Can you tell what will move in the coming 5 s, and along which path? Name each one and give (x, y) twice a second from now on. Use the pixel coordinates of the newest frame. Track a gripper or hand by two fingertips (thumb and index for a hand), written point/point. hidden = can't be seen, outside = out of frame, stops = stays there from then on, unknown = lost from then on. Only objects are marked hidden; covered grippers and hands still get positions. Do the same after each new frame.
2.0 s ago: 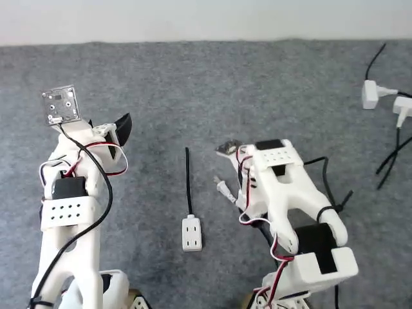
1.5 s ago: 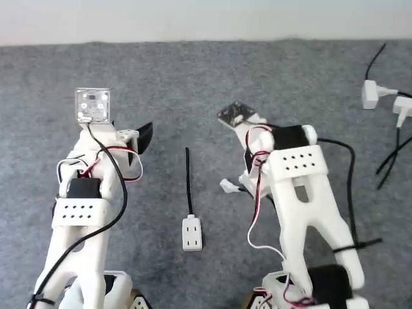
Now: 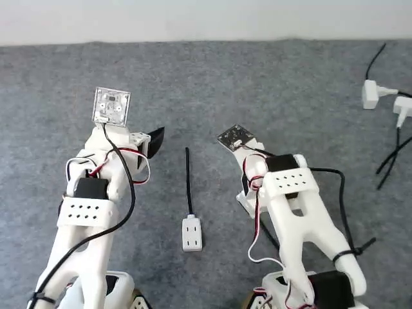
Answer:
left gripper: (126, 124)/(164, 127) (120, 124)/(159, 126) (120, 124)/(159, 126) (120, 124)/(159, 126) (120, 124)/(159, 126) (120, 124)/(159, 126) (120, 124)/(159, 126) (128, 126)/(166, 131) (166, 136)/(202, 151) (202, 136)/(241, 162) (201, 127)/(242, 151)
right gripper: (248, 200)/(261, 192) (243, 200)/(256, 192) (245, 205)/(257, 197) (243, 205)/(256, 196) (245, 204)/(253, 199) (247, 203)/(253, 199) (250, 199)/(256, 195) (253, 183)/(260, 179) (255, 163)/(262, 158) (251, 152)/(258, 145) (249, 154)/(257, 147)

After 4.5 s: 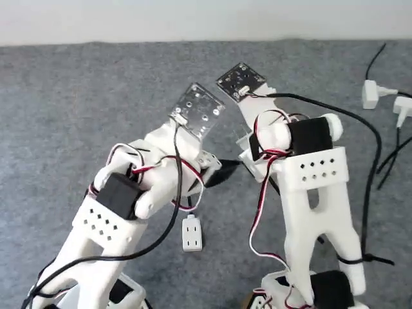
white two-prong plug with black cord: (250, 145) (248, 146) (246, 147) (242, 154) (245, 160) (245, 160) (245, 160) (246, 161) (249, 169) (247, 171) hidden
left gripper: (202, 136)/(241, 162) (201, 127)/(242, 151) (200, 118)/(243, 139) (193, 116)/(236, 135) (194, 124)/(234, 145) (194, 126)/(234, 146) (194, 126)/(234, 146) (195, 128)/(236, 148) (200, 134)/(239, 156) (164, 122)/(205, 136) (96, 120)/(138, 119)
right gripper: (251, 152)/(258, 145) (249, 154)/(257, 147) (247, 155)/(255, 148) (244, 162)/(252, 154) (247, 169)/(256, 160) (247, 168)/(256, 160) (247, 168)/(256, 160) (247, 168)/(256, 160) (247, 171)/(256, 162) (241, 173)/(250, 165) (220, 171)/(227, 165)

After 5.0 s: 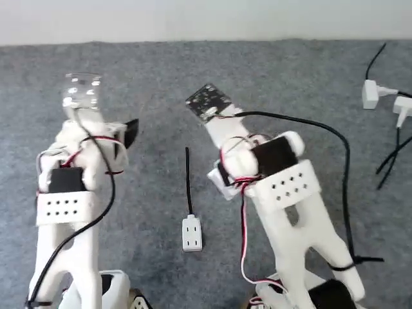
white power socket with black cord: (191, 232) (191, 232) (191, 232) (191, 232) (191, 232) (191, 232) (191, 232) (193, 221) (195, 203) (195, 194) (195, 185)
left gripper: (96, 120)/(138, 119) (97, 142)/(135, 138) (113, 165)/(149, 167) (112, 187)/(149, 191) (112, 196)/(150, 200) (117, 204)/(154, 209) stops
right gripper: (220, 171)/(227, 165) (207, 165)/(215, 160) (209, 165)/(216, 160) (215, 165)/(222, 160) (216, 165)/(223, 160) (216, 165)/(223, 160) (219, 164)/(227, 159) (226, 162)/(234, 157) (229, 161)/(237, 156) (232, 160)/(240, 156) (228, 162)/(237, 158)
human hand with wristwatch: outside outside outside outside outside outside outside (201, 282)/(198, 253) (207, 256)/(203, 228) (207, 250)/(204, 226) (205, 247)/(202, 219)

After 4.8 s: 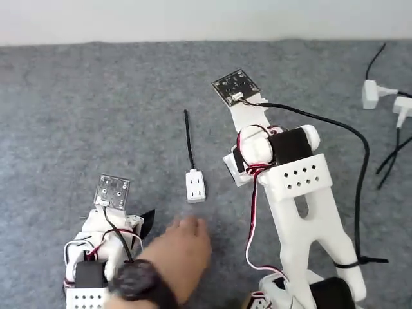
right gripper: (234, 160)/(243, 156) (220, 166)/(227, 161) (205, 171)/(212, 167) (191, 175)/(198, 170) (187, 178)/(194, 174) (189, 180)/(197, 177) (192, 180)/(200, 179) (195, 184)/(203, 183) stops

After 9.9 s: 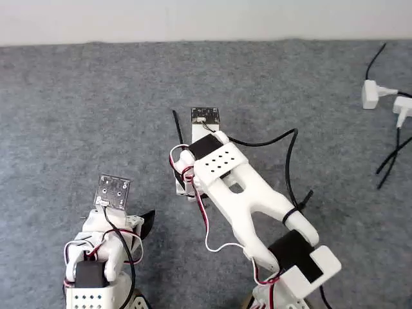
left gripper: (118, 205)/(155, 210) (118, 205)/(155, 210) (118, 205)/(155, 210) (118, 205)/(155, 210) (129, 205)/(165, 214) (140, 205)/(175, 218) (138, 205)/(174, 217) (142, 206)/(174, 220) (144, 210)/(173, 226) stops
right gripper: (194, 191)/(202, 191) (192, 188)/(206, 188) (189, 183)/(209, 181) (238, 153)/(265, 155) (271, 167)/(301, 171) (291, 191)/(322, 195) (291, 203)/(322, 206) (287, 210)/(318, 212) (285, 217)/(313, 218) (285, 222)/(310, 222) (285, 223)/(309, 223)

